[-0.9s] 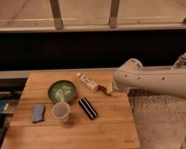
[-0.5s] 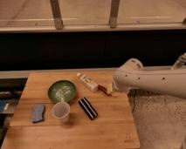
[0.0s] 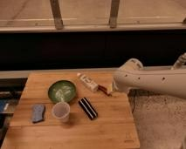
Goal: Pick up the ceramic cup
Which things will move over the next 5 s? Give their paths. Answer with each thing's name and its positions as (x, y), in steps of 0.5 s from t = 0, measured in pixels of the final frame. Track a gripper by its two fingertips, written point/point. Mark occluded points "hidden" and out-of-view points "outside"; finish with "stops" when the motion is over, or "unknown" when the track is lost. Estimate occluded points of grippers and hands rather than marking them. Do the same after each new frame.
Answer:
robot's right gripper: (108, 93)/(124, 92) (108, 93)/(124, 92) (108, 93)/(124, 92) (108, 93)/(124, 92) (100, 96)/(116, 92) (82, 100)/(97, 92) (70, 101)/(84, 91) (62, 106)/(76, 93) (66, 108)/(79, 97) (66, 109)/(79, 100) (71, 108)/(74, 106)

